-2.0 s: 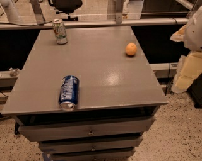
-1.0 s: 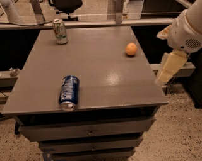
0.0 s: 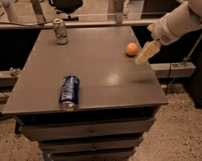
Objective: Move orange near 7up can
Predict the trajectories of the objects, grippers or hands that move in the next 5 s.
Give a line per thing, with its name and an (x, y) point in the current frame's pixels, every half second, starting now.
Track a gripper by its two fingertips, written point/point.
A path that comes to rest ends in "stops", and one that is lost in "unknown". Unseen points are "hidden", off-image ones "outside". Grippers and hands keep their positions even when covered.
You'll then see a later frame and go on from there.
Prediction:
orange: (131, 49) (131, 49) (131, 49) (131, 49) (131, 49) (131, 49) (130, 48) (128, 46) (124, 47) (113, 49) (98, 50)
robot gripper with yellow fingers: (138, 62)/(148, 28) (131, 57)/(145, 28) (126, 55)/(141, 32) (124, 56)/(137, 37) (124, 54)/(129, 44) (125, 51)/(128, 46) (124, 50)/(127, 44) (122, 49)/(125, 43) (118, 50)/(122, 43) (107, 51)/(110, 44) (92, 53)/(95, 44)

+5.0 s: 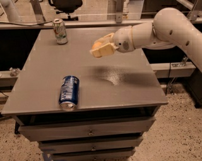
orange: (98, 50) (88, 45) (84, 41) (80, 38) (75, 35) (70, 35) (69, 36) (69, 39) stops
robot gripper with yellow fingers: (92, 53)/(95, 44) (81, 47)/(86, 39) (77, 43)/(82, 36) (74, 40)/(78, 33) (68, 37)/(73, 31) (64, 37)/(69, 31) (62, 38)/(67, 32) (63, 41)/(68, 35) (63, 42)/(68, 35) (63, 42)/(69, 34) (61, 46)/(73, 30)

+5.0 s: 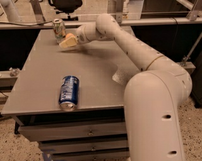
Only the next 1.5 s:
robot gripper with yellow fingers: (61, 46)/(73, 30) (63, 47)/(80, 26) (71, 45)/(90, 25) (89, 43)/(104, 22)

